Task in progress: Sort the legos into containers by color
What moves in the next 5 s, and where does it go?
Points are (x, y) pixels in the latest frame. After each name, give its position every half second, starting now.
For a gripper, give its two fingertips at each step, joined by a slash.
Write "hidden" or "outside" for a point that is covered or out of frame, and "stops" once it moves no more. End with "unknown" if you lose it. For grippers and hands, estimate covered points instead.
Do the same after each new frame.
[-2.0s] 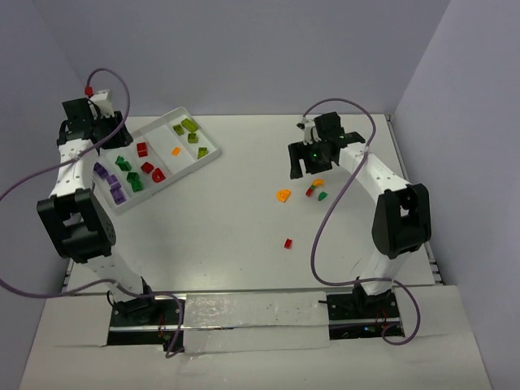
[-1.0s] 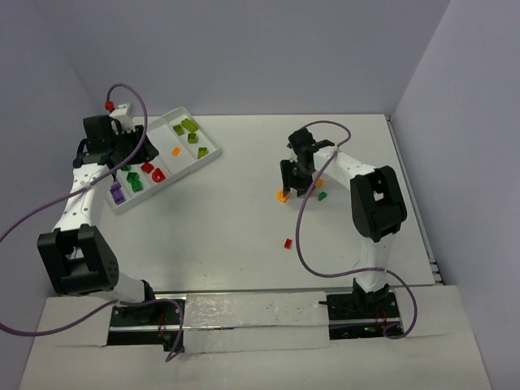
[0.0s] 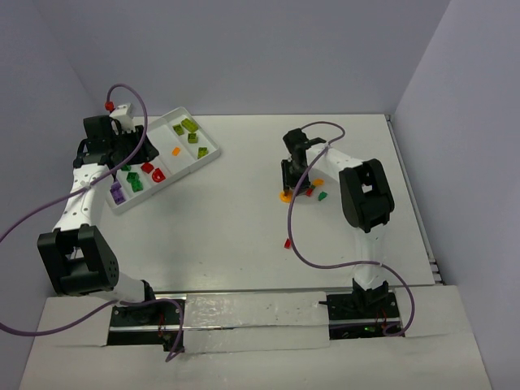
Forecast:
round orange lego: (285, 196) (285, 198) (273, 195) (254, 189) (236, 182) (233, 183) (223, 177) (186, 145) (175, 148) (173, 163) (173, 163)
robot's left gripper: (148, 153)/(158, 152) (148, 153)/(158, 152) (179, 160)/(188, 160) (215, 180)/(221, 181) (228, 187)/(233, 188) (231, 187)/(232, 187) (221, 182)/(221, 182) (182, 143)/(182, 143) (168, 149)/(171, 149) (168, 146)/(176, 144) (171, 138)/(180, 138)
robot's right gripper: (286, 195)/(295, 195) (286, 199)/(289, 198) (275, 194)/(278, 193) (241, 184)/(244, 182) (235, 182)/(238, 180) (231, 185)/(234, 182) (228, 184)/(245, 173) (253, 172)/(274, 160) (269, 179)/(289, 167) (283, 215)/(297, 201) (294, 254)/(298, 236)

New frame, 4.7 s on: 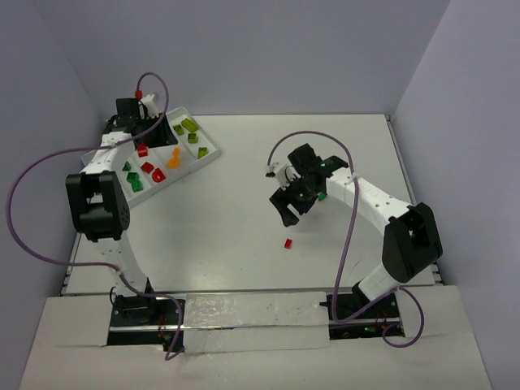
small red lego: (288, 243) hidden hidden hidden hidden hidden hidden (238, 164) (226, 155) (221, 164) (220, 165)
robot's left gripper: (169, 143)/(177, 141) (175, 142)/(183, 143) (181, 154)/(188, 155) (181, 155)/(188, 156) (181, 154)/(188, 155) (182, 155)/(188, 155) (180, 163)/(188, 163) (186, 170)/(195, 173) (213, 171)/(216, 175) (219, 171)/(221, 171) (221, 169)/(222, 169)
robot's right gripper: (285, 225)/(297, 210) (295, 253)/(296, 232) (291, 251)/(281, 231) (293, 249)/(280, 232) (293, 253)/(283, 240) (287, 250)/(283, 244) (263, 233)/(262, 228) (231, 156)/(233, 156) (224, 147)/(224, 148) (218, 157)/(218, 158) (216, 159)/(216, 161)

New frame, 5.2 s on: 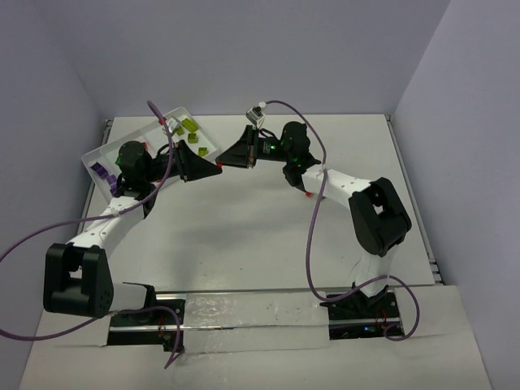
small red lego: (219, 165) (218, 166) (199, 161) (153, 148) hidden hidden (131, 148) (129, 149) hidden hidden hidden
robot's left gripper: (221, 169)/(222, 168) (221, 169)/(222, 169) (217, 181)/(218, 181) (153, 152)/(156, 152) (127, 135)/(130, 134) (128, 141)/(131, 140) (128, 146)/(137, 143) (125, 118)/(136, 115) (172, 137)/(182, 137) (180, 142)/(190, 143) (182, 144)/(192, 144)
robot's right gripper: (216, 160)/(216, 161) (215, 160)/(216, 161) (216, 155)/(221, 161) (247, 153)/(264, 149) (262, 160)/(282, 151) (263, 161)/(283, 152) (264, 162)/(284, 153) (278, 168)/(299, 160) (321, 194)/(337, 188) (318, 203)/(333, 194) (317, 199)/(327, 192)

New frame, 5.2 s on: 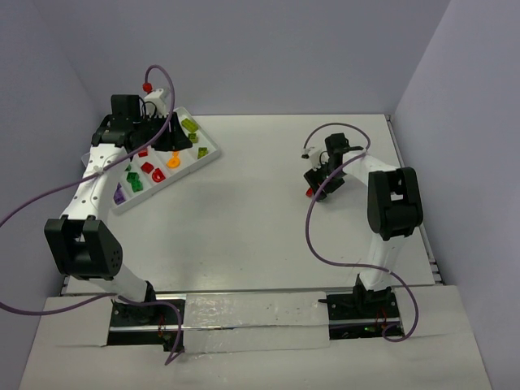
small green lego: (323, 196) hidden (286, 149) (252, 169) (236, 197) (231, 212) (230, 216) (227, 221) (224, 217) (208, 196) (191, 175)
robot's left gripper: (182, 143)/(192, 144) (186, 146)/(194, 147) (195, 156)/(204, 158) (215, 157)/(222, 166) (220, 179)/(220, 198) (228, 203)/(224, 217) (231, 210)/(225, 227) (233, 204)/(228, 221) (234, 209)/(228, 224) (233, 215)/(231, 221) (218, 202)/(219, 205)
robot's right gripper: (317, 200)/(327, 192) (316, 198)/(322, 193) (285, 148)/(289, 148) (252, 162)/(251, 164) (237, 192)/(235, 194) (231, 211)/(229, 212) (231, 215)/(229, 216) (229, 220)/(226, 221) (228, 218)/(225, 219) (228, 217)/(224, 218) (262, 155)/(257, 160)

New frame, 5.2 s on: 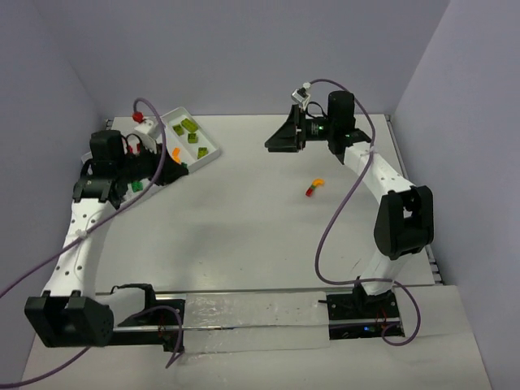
small green lego: (184, 166) (128, 167) (127, 179) (132, 193) stops
curved orange lego: (318, 182) (318, 182) (318, 182) (318, 182) (318, 182) (318, 182) hidden hidden hidden hidden (274, 177)
joined red and green legos: (310, 191) (310, 191) (310, 191) (310, 191) (310, 191) (310, 191) (310, 191) (311, 191) (313, 192) (305, 188) (276, 188)
robot's left gripper: (184, 168)/(187, 169) (127, 168)/(130, 166) (120, 174)/(123, 173) (118, 170)/(128, 166) (143, 138)/(154, 138) (162, 145)/(172, 146) (163, 149)/(173, 149) (163, 150)/(174, 150) (164, 151)/(174, 151) (168, 152)/(182, 153) (205, 178)/(212, 180)
robot's right gripper: (265, 145)/(267, 149) (267, 167)/(281, 162) (270, 172)/(286, 163) (272, 174)/(288, 165) (290, 177)/(308, 165) (300, 187)/(320, 180) (305, 192)/(322, 190) (305, 197)/(318, 196) (311, 196)/(316, 196) (312, 197)/(316, 196) (274, 197)/(276, 195)

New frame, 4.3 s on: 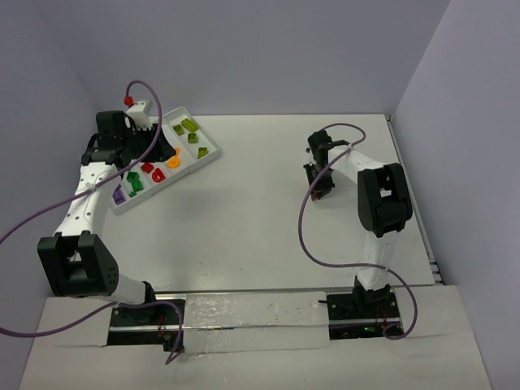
curved orange lego: hidden (290, 169) (250, 190) (244, 191) (241, 192) (239, 193) (241, 193) (208, 175) (177, 145) hidden hidden
joined red and green legos: (315, 194) (291, 179) (254, 201) (249, 201) (246, 202) (245, 202) (246, 201) (247, 199) (247, 199) (245, 197) (244, 196)
robot's left gripper: (165, 151)/(175, 151) (188, 164)/(198, 167) (219, 184)/(226, 186) (229, 190)/(237, 189) (236, 190)/(241, 188) (239, 191)/(241, 190) (242, 190)/(242, 190) (209, 178)/(209, 178) (175, 144)/(175, 143) (170, 146)/(175, 145) (175, 146)/(182, 143)
robot's right gripper: (314, 199)/(318, 198) (292, 189)/(295, 188) (260, 210)/(262, 207) (254, 210)/(256, 207) (251, 211)/(253, 208) (251, 211)/(253, 207) (252, 210)/(254, 207) (253, 208)/(256, 205) stops

